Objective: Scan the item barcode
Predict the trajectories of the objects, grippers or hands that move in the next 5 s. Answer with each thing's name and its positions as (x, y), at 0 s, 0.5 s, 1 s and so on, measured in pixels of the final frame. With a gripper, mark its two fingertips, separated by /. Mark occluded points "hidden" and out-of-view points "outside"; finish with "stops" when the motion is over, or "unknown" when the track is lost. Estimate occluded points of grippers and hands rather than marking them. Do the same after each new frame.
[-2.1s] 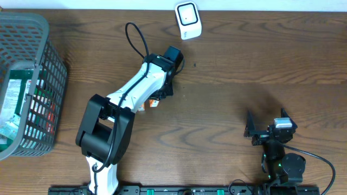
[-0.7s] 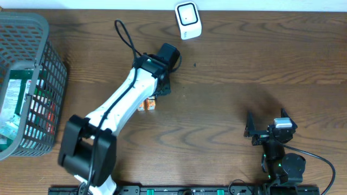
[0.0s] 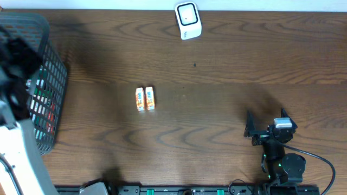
jar with green lid: (41, 102) (41, 102) hidden hidden hidden hidden hidden (39, 93) (39, 93) hidden hidden
robot's left gripper: outside/(26, 51) (2, 98)/(27, 81) (16, 98)/(41, 87) (24, 109)/(46, 98) (26, 105)/(44, 96) (25, 104)/(44, 95) (29, 105)/(44, 97) outside outside/(14, 69) (36, 107)/(53, 94) (41, 107)/(53, 97)

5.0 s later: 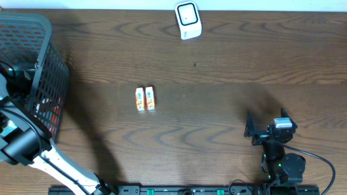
jar with green lid: hidden hidden (118, 62) (179, 84) (181, 93) (183, 102) stops
robot's left gripper: (41, 107)/(53, 97) outside (85, 64)/(105, 61) (173, 93)/(190, 94) (175, 107)/(192, 107) (174, 108)/(194, 109) (172, 92)/(197, 93) (118, 70)/(147, 66) (58, 78)/(88, 64) (47, 85)/(75, 68) (7, 104)/(23, 75)

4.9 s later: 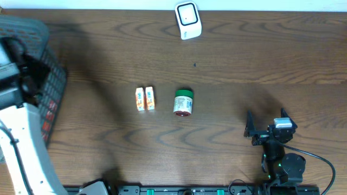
grey plastic basket: (30, 88) (25, 94) (25, 94) (28, 96) stops
green and white flat package: hidden (11, 115) (11, 115) (16, 118) (20, 120) stops
robot's left gripper: (16, 97)/(35, 71) (7, 99)/(19, 72) (13, 94)/(26, 68) (27, 76)/(40, 53) (28, 73)/(40, 49) outside outside/(3, 112) (1, 149)/(17, 125) (12, 155)/(26, 132) (22, 144)/(30, 126) (20, 144)/(30, 123)

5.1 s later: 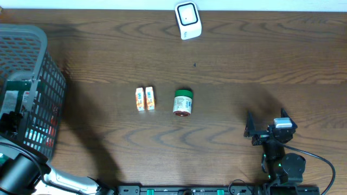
pale teal wipes packet: (21, 138) (22, 133) (22, 133) (22, 133) (24, 126) (34, 92) (43, 57) (102, 70) (160, 83) (219, 96) (219, 101)
robot's left gripper: (20, 144)/(30, 124) (23, 134)/(32, 114) (17, 134)/(25, 114) (22, 134)/(28, 119) (28, 123)/(29, 121) outside (41, 59)/(42, 57) (172, 51)/(174, 50) (217, 86)/(219, 86) (216, 92)/(221, 92) (215, 78)/(222, 78)

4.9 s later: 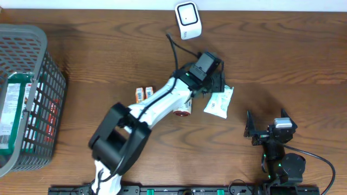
robot's left gripper: (210, 83)/(225, 83) (223, 89)/(224, 89) (215, 100)/(216, 100) (215, 86)/(219, 87) (80, 47)/(101, 38) outside/(7, 72) (15, 106)/(39, 87) (8, 105)/(30, 91) (25, 112)/(41, 105) (42, 111)/(56, 107) (38, 109)/(52, 103)

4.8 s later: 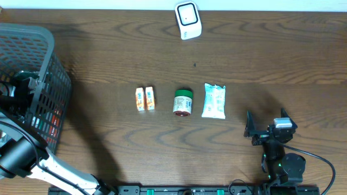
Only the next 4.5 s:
robot's left gripper: (43, 111)/(55, 107) (10, 93)/(34, 84) (5, 91)/(30, 81) (5, 91)/(30, 81) (5, 91)/(30, 81) (9, 97)/(33, 87) (25, 117)/(46, 117) (41, 124)/(55, 124) (45, 124)/(53, 124) (46, 123)/(54, 124)

